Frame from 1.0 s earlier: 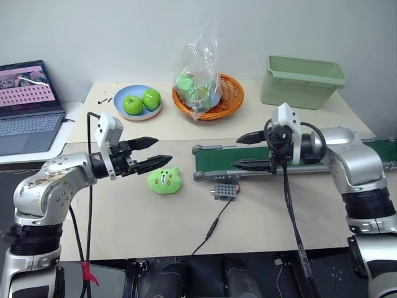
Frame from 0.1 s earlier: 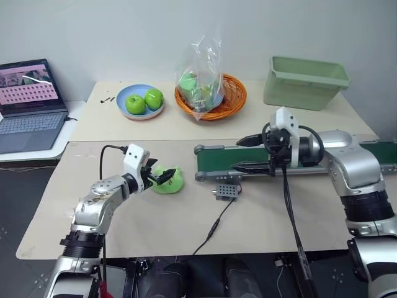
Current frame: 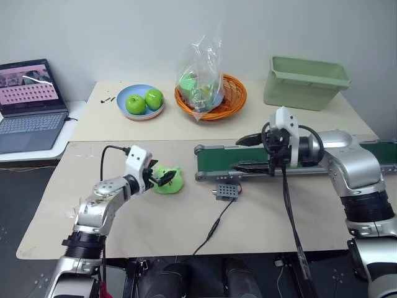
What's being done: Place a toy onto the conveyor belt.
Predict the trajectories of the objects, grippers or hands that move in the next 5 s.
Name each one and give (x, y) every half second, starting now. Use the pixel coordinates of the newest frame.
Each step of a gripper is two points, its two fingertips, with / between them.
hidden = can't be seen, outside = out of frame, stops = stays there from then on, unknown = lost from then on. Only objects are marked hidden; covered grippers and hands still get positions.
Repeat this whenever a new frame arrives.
green plush toy: (166, 180) (167, 179) (162, 162) (165, 165) (164, 165) (164, 164) (164, 152) (164, 138) (199, 137) (217, 147) (226, 152)
left gripper: (158, 161)/(176, 171) (168, 172)/(171, 176) (163, 155)/(164, 159) (167, 129)/(172, 132) (160, 140)/(172, 146) (152, 150)/(171, 160) (156, 146)/(169, 153) (159, 135)/(166, 140) (191, 132)/(198, 139) (210, 142)/(216, 150) (212, 138)/(224, 159)
right gripper: (235, 143)/(231, 166) (237, 142)/(232, 165) (238, 142)/(233, 165) (238, 143)/(233, 166) (239, 144)/(234, 167) (241, 145)/(235, 168) (241, 145)/(236, 169) (242, 146)/(237, 169) (244, 146)/(238, 169) (255, 145)/(247, 168) (257, 145)/(249, 168)

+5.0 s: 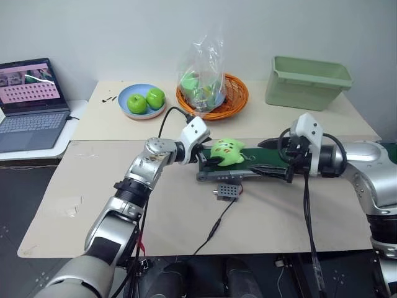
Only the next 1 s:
green plush toy: (226, 152) (261, 151) hidden
left gripper: (212, 138)/(224, 159) (211, 127)/(223, 147) (170, 129)/(184, 145)
right gripper: (257, 145)/(249, 168) (257, 145)/(248, 168) (246, 138)/(239, 161)

